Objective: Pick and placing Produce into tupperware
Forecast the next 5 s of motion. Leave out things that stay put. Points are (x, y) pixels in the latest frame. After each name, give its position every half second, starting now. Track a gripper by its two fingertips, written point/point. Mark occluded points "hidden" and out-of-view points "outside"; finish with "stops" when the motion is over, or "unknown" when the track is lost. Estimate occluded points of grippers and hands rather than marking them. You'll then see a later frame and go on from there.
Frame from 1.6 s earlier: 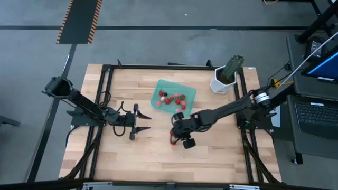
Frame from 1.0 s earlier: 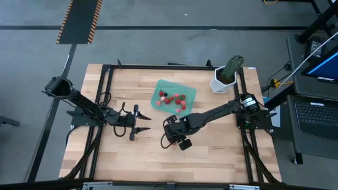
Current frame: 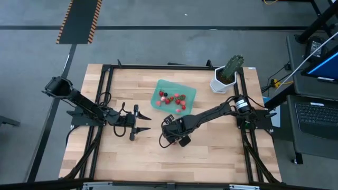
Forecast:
robot's right gripper: (174, 134)/(171, 130) (174, 133)/(172, 129) (176, 144)/(174, 139) (174, 149)/(172, 144) (174, 147)/(172, 142) (175, 146)/(173, 141) (175, 146)/(173, 141) (174, 144)/(173, 141) (174, 141)/(173, 138) (175, 136)/(174, 132) (180, 130)/(179, 126)

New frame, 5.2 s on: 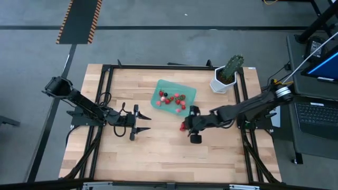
small red strawberry: (183, 126) (188, 128) (193, 124) (194, 121) (193, 108) hidden hidden hidden hidden hidden hidden
robot's right gripper: (183, 128)/(183, 124) (188, 130)/(187, 126) (192, 127)/(191, 123) (193, 125)/(193, 121) (193, 109)/(194, 106) (188, 105)/(189, 101) (182, 107)/(183, 103) (182, 107)/(183, 104) (183, 109)/(184, 104) (183, 109)/(184, 104) (182, 107)/(183, 102)

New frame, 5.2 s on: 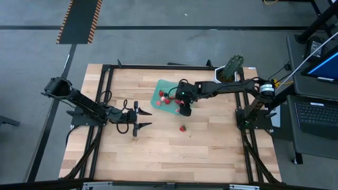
robot's right gripper: (180, 106)/(181, 100) (183, 122)/(182, 114) (183, 136)/(180, 127) (185, 134)/(181, 126) (185, 135)/(182, 127) (184, 134)/(180, 126) (184, 133)/(181, 125) (184, 133)/(181, 126) (184, 131)/(182, 127) (183, 131)/(182, 127) (181, 130)/(180, 126)

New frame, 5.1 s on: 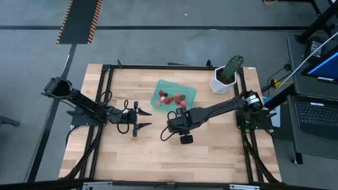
large red strawberry: hidden hidden (185, 123) (185, 124) (188, 121) (193, 112) (192, 107) (190, 101) (187, 99) (184, 98) (184, 99)
robot's right gripper: (180, 130)/(180, 125) (181, 126)/(181, 121) (184, 125)/(184, 121) (183, 128)/(183, 123) (186, 126)/(186, 121) (191, 113)/(193, 109) (189, 109)/(190, 105) (188, 103)/(189, 99) (185, 100)/(187, 96) stops

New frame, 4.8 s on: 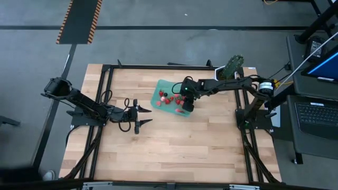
robot's left gripper: (152, 112)/(153, 120) (152, 112)/(153, 120) (152, 111)/(153, 119) (145, 118)/(143, 126) (131, 116)/(128, 124) (134, 115)/(132, 123) (134, 114)/(132, 122) (134, 114)/(133, 122) (135, 110)/(134, 118) (136, 101)/(136, 109) (136, 100)/(136, 108)
robot's right gripper: (184, 101)/(185, 97) (184, 102)/(186, 97) (183, 101)/(185, 96) (186, 103)/(187, 97) (207, 109)/(207, 102) (220, 113)/(219, 106) (220, 116)/(218, 109) (214, 118)/(213, 112) (213, 111)/(213, 105) (212, 107)/(214, 101) (212, 111)/(212, 104)

